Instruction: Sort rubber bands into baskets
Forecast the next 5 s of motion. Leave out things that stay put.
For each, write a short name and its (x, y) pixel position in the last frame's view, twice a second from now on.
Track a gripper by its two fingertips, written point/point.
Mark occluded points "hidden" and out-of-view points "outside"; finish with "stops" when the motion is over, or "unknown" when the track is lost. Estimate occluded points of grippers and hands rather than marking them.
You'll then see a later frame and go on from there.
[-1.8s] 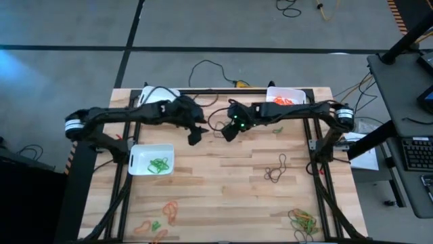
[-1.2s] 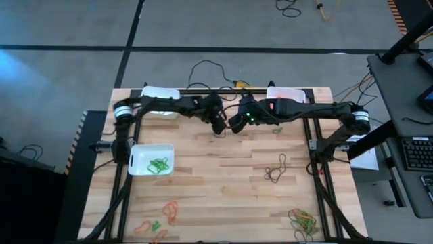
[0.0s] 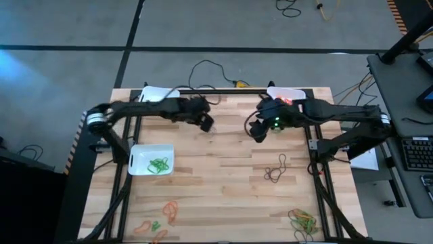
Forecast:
black rubber band: (211, 132) (176, 114) (161, 107) hidden hidden hidden hidden (160, 107) (160, 107) hidden (160, 107)
black rubber band: (273, 174) (273, 174) (273, 174) (273, 174) (273, 174) (273, 174) (266, 169) (221, 143) stops
black rubber band: (279, 167) (279, 167) (279, 167) (279, 167) (279, 167) (279, 167) (274, 166) (221, 146) (216, 144) (217, 146) (219, 147)
robot's left gripper: (199, 118)/(199, 118) (154, 90)/(154, 90) (155, 97)/(155, 97) (153, 101)/(156, 103) (173, 112)/(180, 116) (182, 107)/(187, 115) (186, 124)/(186, 133) (173, 134)/(172, 141) (179, 126)/(179, 133) (191, 126)/(193, 132) (166, 124)/(169, 131)
robot's right gripper: (250, 124)/(255, 117) (256, 135)/(261, 128) (257, 147)/(262, 140) (259, 157)/(265, 151) (269, 169)/(276, 165) (264, 177)/(269, 174) (249, 166)/(249, 166) (209, 127)/(210, 126) (224, 143)/(224, 143) (232, 145)/(232, 145) (226, 142)/(226, 142)

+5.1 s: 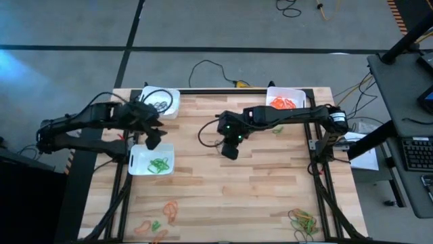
black rubber band: (219, 142) hidden hidden hidden hidden (227, 153) (226, 154) (226, 155) (222, 152) (212, 146) (179, 122)
black rubber band: (219, 147) (218, 165) (216, 179) stops
robot's left gripper: (163, 126)/(166, 133) (166, 128)/(169, 134) (168, 123)/(172, 129) (175, 116)/(179, 122) (201, 121)/(204, 127) (216, 136)/(218, 143) (225, 138)/(228, 143) (227, 146)/(230, 150) (224, 149)/(225, 150) (211, 132)/(211, 132) (172, 100)/(172, 100)
robot's right gripper: (225, 145)/(225, 144) (222, 159)/(222, 159) (214, 126)/(214, 125) (218, 135)/(219, 134) (224, 147)/(227, 143) (248, 150)/(253, 142) (254, 142)/(260, 134) (262, 144)/(266, 134) (260, 139)/(264, 129) (261, 137)/(264, 127) (255, 137)/(259, 127)

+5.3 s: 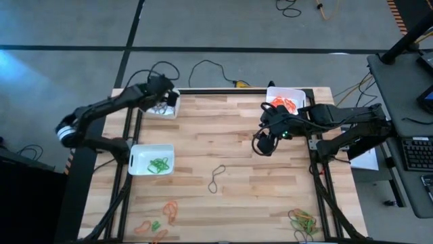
black rubber band: (216, 179) (216, 179) (216, 179) (216, 179) (216, 179) (216, 179) (216, 178) hidden (163, 107) (164, 107) hidden
robot's left gripper: (158, 93)/(158, 93) (152, 94)/(152, 94) (159, 104)/(164, 106) (192, 134)/(199, 138) (205, 159)/(213, 166) (211, 168)/(218, 176) (210, 168)/(210, 169) (200, 154)/(200, 154) (177, 111)/(177, 111) (162, 91)/(162, 91) (167, 105)/(167, 105)
robot's right gripper: (254, 136)/(259, 127) (249, 133)/(254, 125) (251, 145)/(256, 136) (252, 147)/(256, 138) (253, 153)/(257, 143) (252, 152)/(257, 144) (249, 159)/(256, 154) (242, 171)/(248, 165) (232, 146)/(236, 138) (233, 116)/(238, 108) (235, 107)/(240, 100)

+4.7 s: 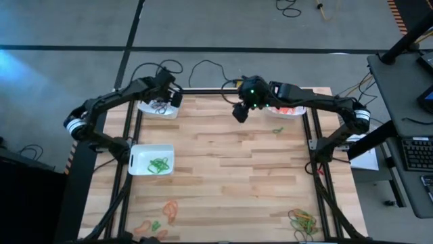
green rubber band: (277, 130) (277, 130) (277, 130) (277, 130) hidden hidden hidden hidden (214, 165) (213, 165) hidden
robot's left gripper: (167, 96)/(167, 96) (165, 106)/(167, 107) (167, 98)/(176, 100) (185, 115)/(192, 124) (193, 124)/(200, 135) (195, 129)/(201, 140) (181, 129)/(186, 141) (186, 145)/(188, 159) (193, 152)/(197, 166) (207, 159)/(212, 172) (213, 163)/(217, 173)
robot's right gripper: (233, 107)/(238, 100) (234, 105)/(240, 99) (245, 105)/(254, 102) (268, 130)/(277, 127) (276, 133)/(286, 133) (275, 129)/(280, 129) (253, 130)/(253, 130) (222, 161)/(222, 161) (216, 168)/(216, 163) (228, 171)/(227, 160) (242, 163)/(242, 152)

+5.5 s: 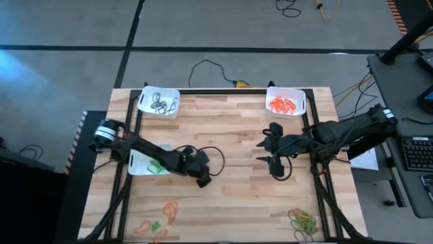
green rubber band: (156, 226) (156, 226) (156, 226) (156, 226) hidden hidden hidden hidden hidden hidden (162, 155)
robot's left gripper: (203, 166)/(203, 166) (170, 153)/(170, 153) (154, 161)/(154, 161) (150, 160)/(155, 165) (149, 202)/(155, 215) (151, 220)/(157, 231) (155, 222)/(156, 224) (152, 176)/(152, 176) (150, 159)/(150, 159) (150, 152)/(155, 157) (160, 194)/(164, 205)
robot's right gripper: (257, 158)/(257, 147) (254, 179)/(253, 168) (247, 214)/(247, 203) (236, 233)/(236, 220) (232, 228)/(232, 215) (226, 222)/(226, 209) (226, 222)/(226, 209) (230, 218)/(230, 205) stops

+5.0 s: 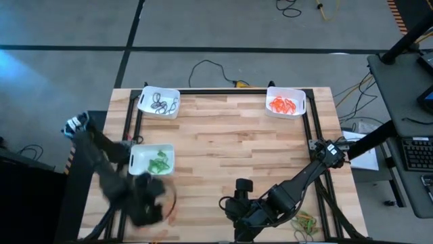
orange rubber band: (169, 213) (169, 213) hidden hidden hidden (226, 159) (229, 161) (233, 163) (237, 155) (260, 129) (285, 107)
robot's left gripper: (160, 194)/(164, 205) (162, 207)/(165, 216) (173, 211)/(174, 211) (218, 182)/(218, 182) (240, 160)/(240, 160) (230, 155)/(231, 161) (203, 157)/(207, 164) (184, 168)/(188, 175) (177, 170)/(180, 178) (174, 169)/(178, 177) (173, 171)/(177, 179)
robot's right gripper: (229, 215)/(230, 203) (225, 214)/(225, 201) (233, 221)/(233, 208) (261, 209)/(263, 197) (265, 203)/(269, 193) (253, 179)/(255, 169) (236, 165)/(236, 156) (230, 168)/(229, 161) (232, 161)/(232, 160) (261, 109)/(261, 109) (278, 102)/(278, 102)

